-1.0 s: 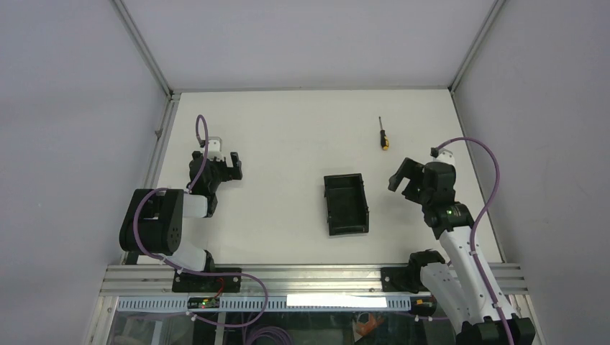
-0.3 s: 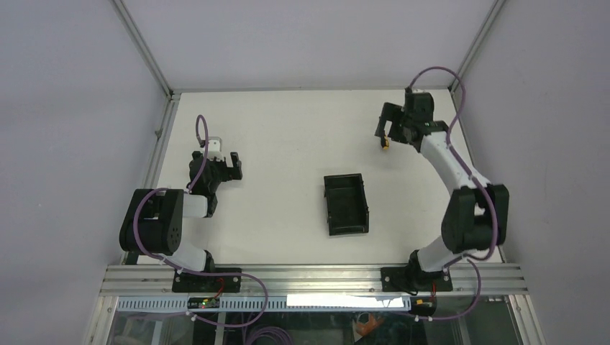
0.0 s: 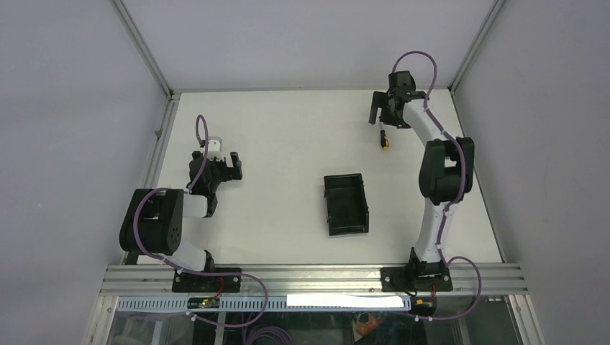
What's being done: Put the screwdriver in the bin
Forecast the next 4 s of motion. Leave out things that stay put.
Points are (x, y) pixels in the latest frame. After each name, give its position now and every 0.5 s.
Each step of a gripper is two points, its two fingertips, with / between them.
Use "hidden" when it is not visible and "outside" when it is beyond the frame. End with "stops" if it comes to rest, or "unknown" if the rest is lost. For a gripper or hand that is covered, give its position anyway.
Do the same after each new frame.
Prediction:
black and orange screwdriver: (383, 134) (386, 137) (390, 145) (362, 169) (353, 193) (347, 199) (347, 206) stops
robot's right gripper: (374, 123)/(398, 126) (381, 139)/(387, 140) (394, 151)/(396, 151) (361, 172)/(365, 171) (356, 203)/(358, 201) (348, 204)/(353, 200) (342, 203)/(359, 194) (387, 169)/(417, 173) (413, 170)/(442, 181)

